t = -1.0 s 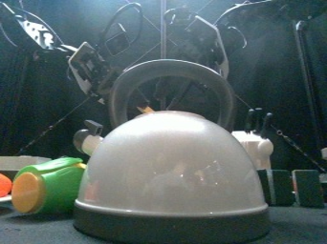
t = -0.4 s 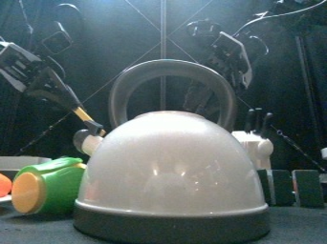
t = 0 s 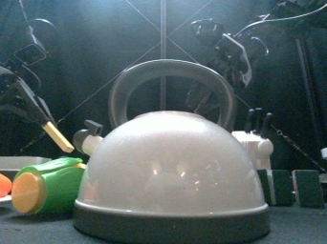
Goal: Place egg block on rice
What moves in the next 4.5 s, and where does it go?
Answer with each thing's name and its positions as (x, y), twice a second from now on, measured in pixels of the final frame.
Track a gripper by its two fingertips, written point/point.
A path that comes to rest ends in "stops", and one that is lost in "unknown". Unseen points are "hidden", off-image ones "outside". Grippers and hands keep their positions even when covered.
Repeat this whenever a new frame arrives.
yellow egg block: (55, 134) (45, 139) (35, 137) (34, 141) (32, 153) stops
left gripper: (46, 125)/(56, 126) (36, 128)/(46, 130) (27, 126)/(37, 129) (27, 128)/(37, 129) (32, 134)/(39, 131) (33, 134)/(40, 131) (34, 136)/(40, 132) (28, 143)/(35, 140) (22, 150)/(28, 148) (25, 150)/(31, 148)

